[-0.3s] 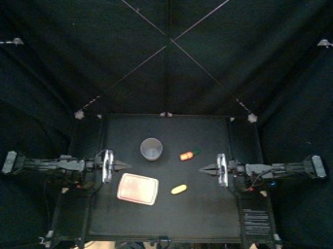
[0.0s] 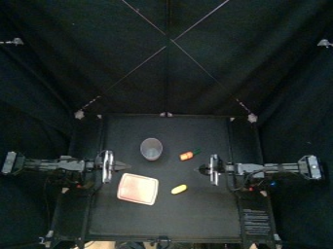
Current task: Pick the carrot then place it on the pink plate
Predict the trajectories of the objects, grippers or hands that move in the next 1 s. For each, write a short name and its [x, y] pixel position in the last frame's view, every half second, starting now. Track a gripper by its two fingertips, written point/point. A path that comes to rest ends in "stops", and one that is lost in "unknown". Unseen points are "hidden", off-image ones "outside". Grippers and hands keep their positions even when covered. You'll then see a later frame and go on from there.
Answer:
right gripper: [194, 171]/[194, 169] [185, 161]/[186, 152] [181, 163]/[184, 147]

